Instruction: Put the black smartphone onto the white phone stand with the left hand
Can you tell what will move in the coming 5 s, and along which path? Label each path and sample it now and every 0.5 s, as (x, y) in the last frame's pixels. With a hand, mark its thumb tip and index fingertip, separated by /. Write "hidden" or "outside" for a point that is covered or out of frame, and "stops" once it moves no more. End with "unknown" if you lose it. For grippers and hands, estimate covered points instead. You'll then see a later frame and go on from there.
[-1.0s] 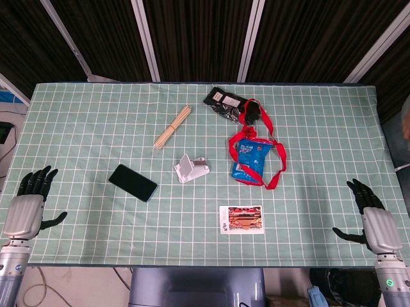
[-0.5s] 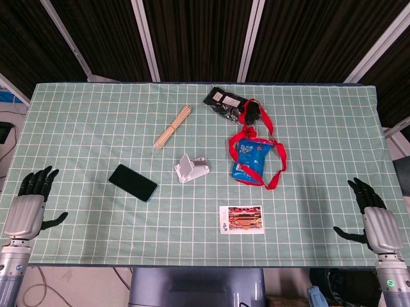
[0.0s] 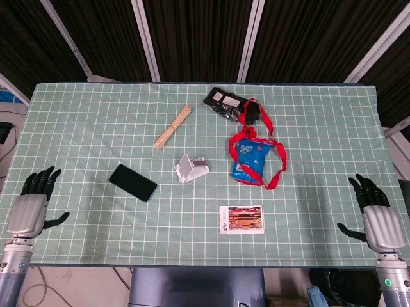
black smartphone: (133, 183) (133, 183) (133, 183) (133, 183) (133, 183) (133, 183) (133, 182) (134, 180) (142, 170) (160, 162) (179, 159)
left hand: (69, 213)/(61, 169) (81, 203)/(83, 159) (99, 195)/(112, 158) (114, 194)/(131, 164) (124, 196)/(141, 170) (128, 196)/(145, 171) (129, 195)/(145, 171) (131, 192)/(145, 169) (142, 183)/(152, 158) (167, 175)/(167, 150) (183, 173)/(184, 150)

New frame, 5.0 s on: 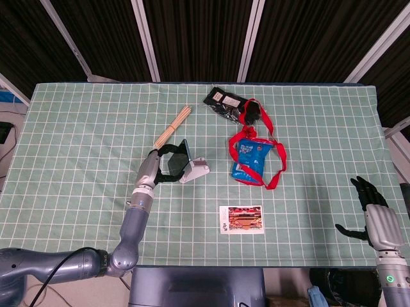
left hand: (183, 173)/(184, 150) (186, 171)/(184, 150) (189, 170)/(187, 150) (190, 171)/(189, 151) (191, 171)/(190, 151) (191, 173)/(190, 152) (190, 173)/(189, 152) (188, 173)/(185, 149) (186, 174)/(179, 143) (177, 177)/(168, 141) (162, 178)/(153, 139)

